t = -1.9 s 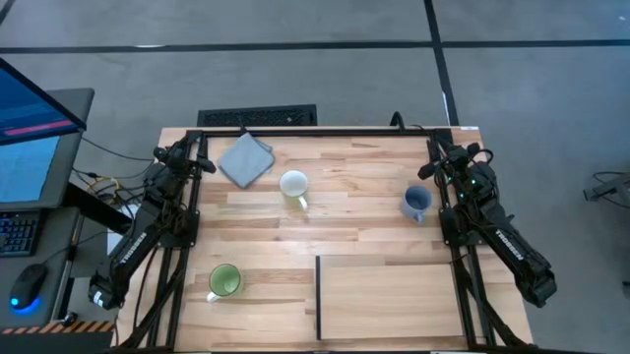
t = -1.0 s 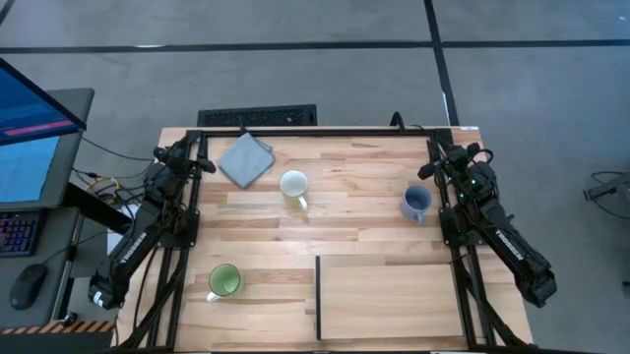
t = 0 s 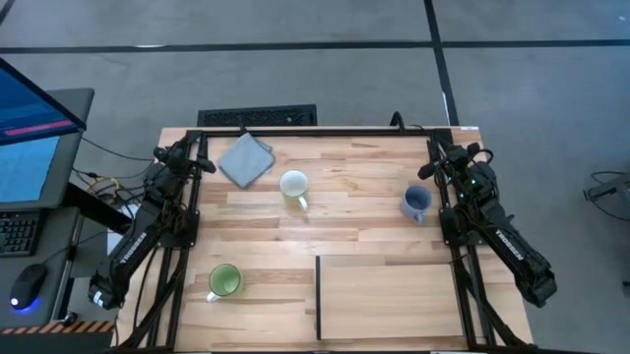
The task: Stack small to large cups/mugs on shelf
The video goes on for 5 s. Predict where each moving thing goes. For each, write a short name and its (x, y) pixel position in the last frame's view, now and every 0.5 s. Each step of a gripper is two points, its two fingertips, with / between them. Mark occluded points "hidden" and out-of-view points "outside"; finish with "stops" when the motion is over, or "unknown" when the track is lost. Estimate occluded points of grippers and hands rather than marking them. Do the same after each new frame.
robot's right gripper: (427, 142)/(437, 137) (427, 142)/(437, 137) (427, 142)/(437, 137) (427, 142)/(437, 137) (428, 140)/(438, 135) (425, 139)/(433, 133) (410, 133)/(416, 124) (365, 147)/(369, 139) (332, 186)/(335, 178) (323, 190)/(329, 174) (314, 201)/(322, 186)

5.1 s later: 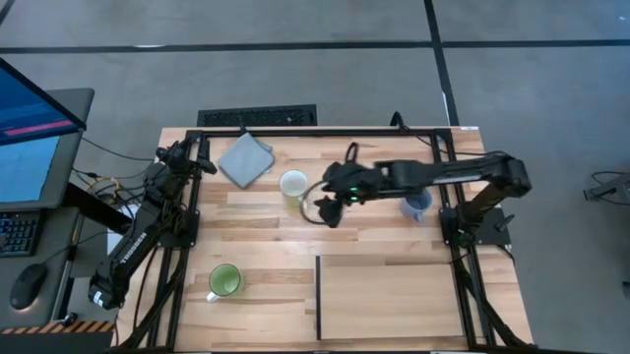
robot's right gripper: (313, 203)/(321, 189) (304, 205)/(314, 194) (301, 208)/(311, 197) (297, 208)/(307, 197) (297, 208)/(307, 197) (297, 206)/(308, 196) (299, 208)/(310, 198) (297, 211)/(307, 201) (293, 209)/(304, 199) (294, 209)/(304, 199) (300, 203)/(311, 192)

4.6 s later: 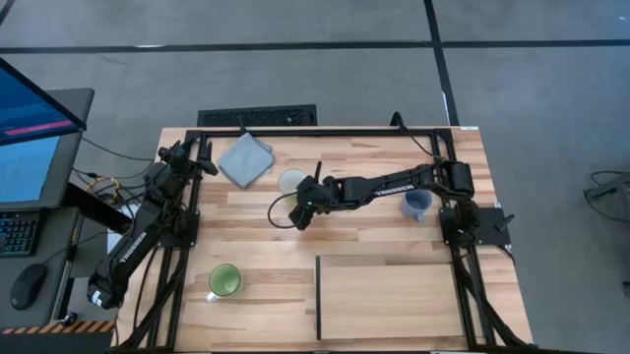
pale green mug with white interior: (292, 188) (292, 187) (292, 187) (292, 188) (291, 192) (290, 195) (299, 191) (317, 198) (335, 217) (345, 244) (348, 269)
robot's right gripper: (297, 208)/(308, 198) (300, 203)/(311, 193) (303, 200)/(308, 195) (305, 200)/(308, 197) (306, 202)/(308, 198) (305, 202)/(307, 199) (313, 197)/(315, 193) (332, 204)/(335, 200) (345, 230)/(349, 227) (357, 258)/(360, 255) (358, 281)/(361, 278)

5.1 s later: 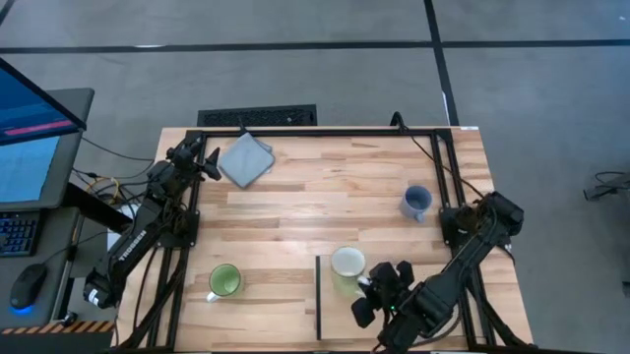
pale green mug with white interior: (348, 271) (344, 279) (345, 281) (346, 284) (347, 284) (347, 285) (346, 287) (344, 291) stops
robot's right gripper: (358, 283)/(362, 281) (355, 294)/(358, 291) (355, 298)/(359, 295) (357, 302)/(360, 299) (356, 302)/(360, 299) (357, 306)/(361, 302) (356, 307)/(360, 303) (352, 311)/(359, 305) (354, 314)/(362, 307) (357, 320)/(365, 312) (354, 327)/(362, 318)

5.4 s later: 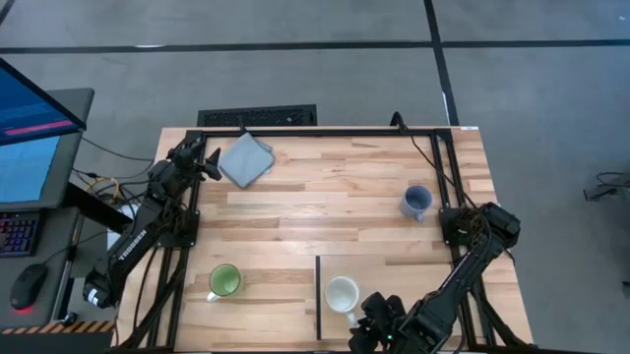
robot's right gripper: (350, 331)/(359, 322) (340, 331)/(347, 321) (339, 333)/(346, 324) (338, 334)/(346, 324) (337, 333)/(344, 324) (339, 334)/(346, 324) (352, 308)/(359, 298) (360, 255)/(367, 241) (374, 218)/(381, 205) (372, 197)/(378, 185) (366, 173)/(369, 161)

